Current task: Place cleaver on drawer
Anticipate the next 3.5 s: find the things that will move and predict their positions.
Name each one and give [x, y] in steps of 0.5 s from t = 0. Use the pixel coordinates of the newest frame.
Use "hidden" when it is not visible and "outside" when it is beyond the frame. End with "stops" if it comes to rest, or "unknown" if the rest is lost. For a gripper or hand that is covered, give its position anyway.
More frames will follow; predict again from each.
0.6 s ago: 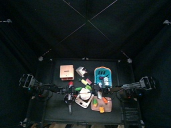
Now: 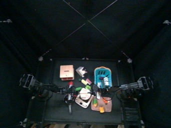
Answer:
toy cleaver with black handle: [84, 93] [84, 92] [84, 92] [83, 89] [76, 78] [71, 73] [70, 73] [69, 72]
robot's left gripper: [78, 94] [78, 94] [78, 93] [75, 89] [69, 84] [68, 84] stops
robot's right gripper: [92, 91] [91, 92] [91, 92] [90, 90] [84, 80] [77, 76] [75, 74] [74, 74]

